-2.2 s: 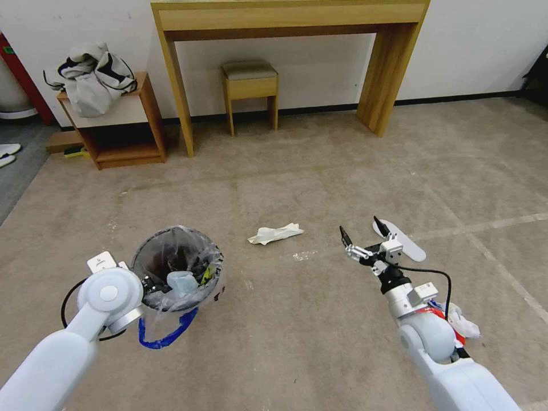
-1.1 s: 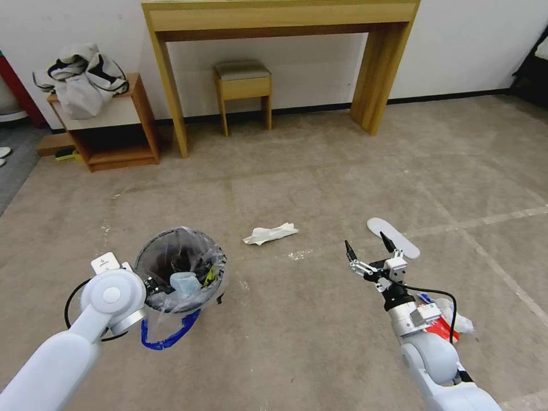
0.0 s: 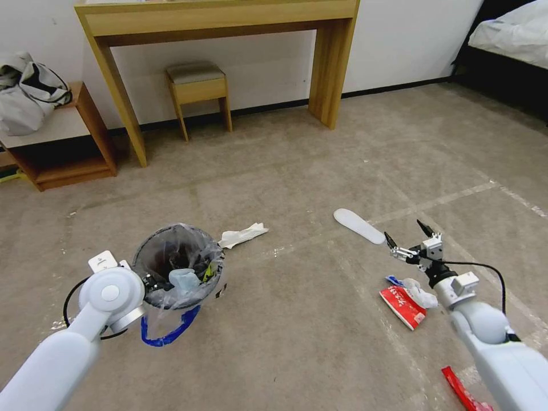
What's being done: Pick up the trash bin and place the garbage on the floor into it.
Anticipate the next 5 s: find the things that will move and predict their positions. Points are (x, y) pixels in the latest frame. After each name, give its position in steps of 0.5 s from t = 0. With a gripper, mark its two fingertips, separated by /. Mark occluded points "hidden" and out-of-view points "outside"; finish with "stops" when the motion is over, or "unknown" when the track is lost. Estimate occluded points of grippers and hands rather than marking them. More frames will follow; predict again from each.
robot's right gripper: (420, 222)/(387, 233) (404, 234)/(379, 251) (407, 229)/(379, 241) (402, 240)/(379, 255) (402, 255)/(381, 271) (406, 269)/(385, 283) (415, 278)/(393, 290) (418, 289)/(395, 300) (419, 292)/(395, 303) (415, 298)/(393, 307) (399, 297)/(390, 301)

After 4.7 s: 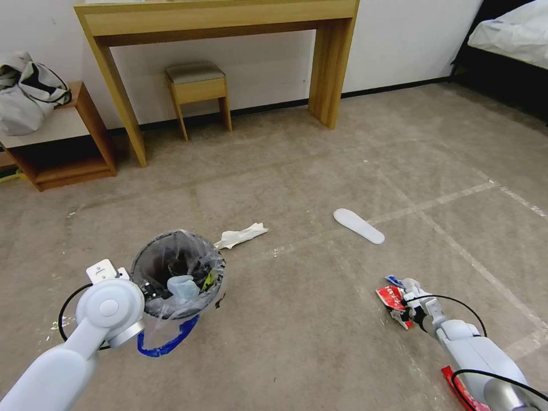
trash bin with plastic liner: (178, 277) (181, 276) (184, 276) (183, 275) (185, 274) (188, 273) (189, 273) (188, 275) stops
red and white paper bag: (398, 306) (399, 300) (400, 294) (402, 263) (403, 213) (370, 177) (309, 184) (244, 215) (219, 237) (198, 254) (188, 264)
crumpled white and blue wrapper: (414, 290) (414, 289) (414, 288) (415, 278) (419, 271) stops
robot's left gripper: (143, 297)/(143, 296) (146, 296)/(146, 295) (150, 294)/(150, 294) (149, 293)/(149, 293) (150, 292)/(150, 292) (153, 294)/(153, 293) (158, 292)/(158, 292) stops
robot's right gripper: (406, 299)/(390, 306) (399, 296)/(395, 298) (404, 295)/(404, 295) (403, 277)/(403, 277) (409, 210)/(409, 210) (384, 176)/(384, 176) (315, 193)/(315, 193) (255, 222)/(255, 222) (232, 242)/(232, 243) (210, 260)/(210, 260) (197, 268)/(197, 268)

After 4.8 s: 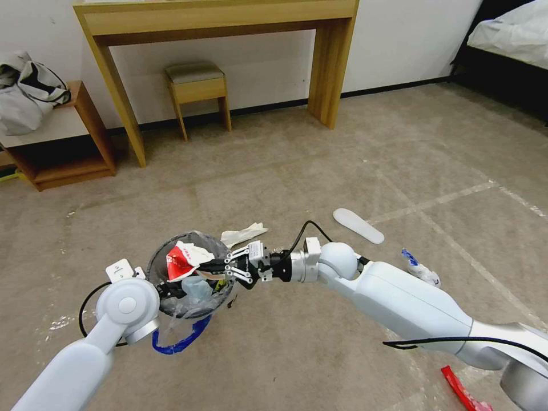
red and white paper bag: (188, 261) (187, 267) (186, 269) (187, 265) (185, 266) (189, 268) (198, 272) (200, 276) (201, 278) (203, 280) (205, 283)
robot's right gripper: (201, 267)/(201, 267) (195, 270)/(195, 270) (195, 259)/(192, 280) (193, 250)/(187, 291) (190, 252)/(183, 292) (187, 253)/(179, 292) (207, 260)/(200, 294) (215, 265)/(205, 297) (224, 195)/(209, 227) (340, 185)/(318, 210) (373, 218)/(351, 239)

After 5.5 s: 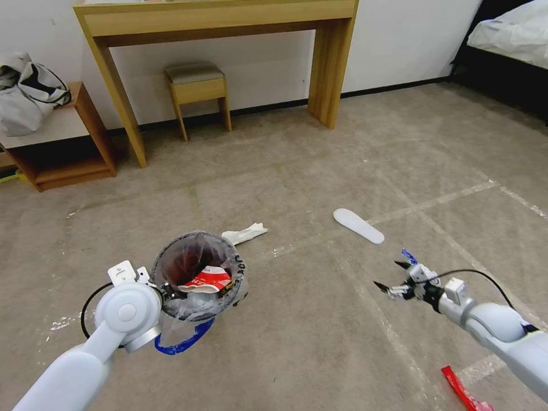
trash bin with plastic liner: (198, 278) (204, 279) (205, 280) (204, 281) (204, 284) (205, 287) (207, 288) (208, 290) (209, 292) (209, 294) (209, 297)
red and white paper bag: (205, 280) (212, 281) (213, 282) (211, 283) (211, 287) (211, 289) (213, 291) (213, 292) (214, 294) (213, 296) (213, 300)
robot's left gripper: (163, 294)/(163, 294) (171, 295)/(171, 295) (171, 295)/(171, 295) (170, 297)/(170, 296) (171, 298)/(171, 298) (170, 303)/(170, 303) (174, 304)/(174, 304) (173, 304)/(173, 304) (176, 307)/(176, 307) (173, 310)/(173, 310) (173, 311)/(173, 311)
robot's right gripper: (397, 262)/(375, 281) (443, 290)/(422, 312) (461, 281)/(441, 303) (462, 285)/(443, 309) (463, 293)/(445, 319) (493, 326)/(479, 358) (539, 368)/(523, 400) outside outside outside outside

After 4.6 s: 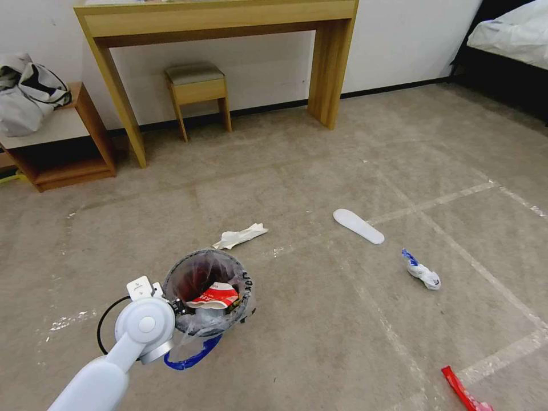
trash bin with plastic liner: (209, 295) (209, 298) (208, 300) (207, 300) (207, 301) (205, 301) (203, 299) (196, 289) (205, 289) stops
red and white paper bag: (213, 296) (213, 301) (212, 302) (211, 302) (211, 302) (210, 303) (207, 301) (201, 290) (211, 292) stops
long red wrapper: (467, 397) (467, 397) (467, 397) (467, 397) (467, 396) (466, 390) (447, 316) (401, 171) (335, 149) (247, 178) (183, 201)
robot's left gripper: (173, 310)/(173, 310) (173, 312)/(173, 312) (172, 314)/(173, 314) (172, 315)/(173, 315) (172, 316)/(172, 316) (170, 316)/(170, 316) (168, 316)/(168, 316) (160, 304)/(160, 303) (168, 304)/(169, 304) (177, 306)/(177, 306) (174, 306)/(175, 306)
robot's right gripper: outside outside outside outside outside (483, 406)/(481, 407) (461, 345)/(461, 345) (400, 187)/(400, 187) (334, 168)/(334, 168) (248, 199)/(248, 199) (183, 218)/(183, 218)

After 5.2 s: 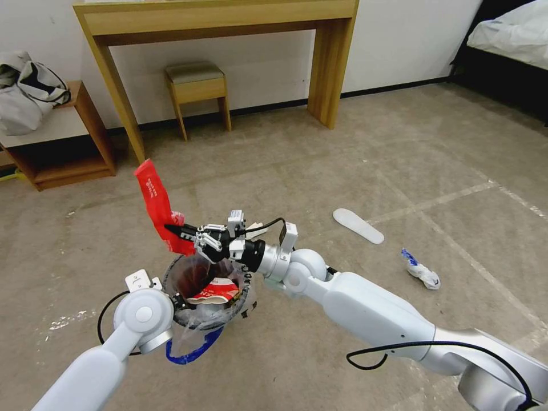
trash bin with plastic liner: (207, 289) (205, 290) (205, 291) (205, 292) (205, 293) (204, 293) (203, 293) (203, 292) (202, 289) (195, 286) (185, 289)
red and white paper bag: (214, 291) (212, 292) (212, 293) (212, 294) (212, 295) (212, 295) (211, 295) (209, 294) (209, 292) (201, 289) (191, 291)
long red wrapper: (163, 209) (163, 233) (170, 240) (178, 247) (174, 253) (182, 269) (190, 285) (189, 285) (189, 283) (181, 280) (170, 281)
robot's left gripper: (174, 306)/(174, 306) (173, 306)/(173, 305) (172, 306)/(172, 306) (172, 307)/(172, 307) (172, 308)/(172, 308) (172, 307)/(172, 307) (170, 308)/(170, 308) (169, 307)/(169, 307) (168, 305)/(168, 305) (162, 303)/(162, 302) (147, 306)/(147, 306)
robot's right gripper: (171, 225)/(171, 225) (172, 244)/(172, 244) (179, 250)/(179, 250) (187, 255)/(187, 255) (183, 263)/(183, 263) (183, 266)/(183, 267) (193, 256)/(183, 272) (208, 244)/(193, 272) (243, 182)/(224, 205) (357, 170)/(325, 181) (380, 204)/(346, 213)

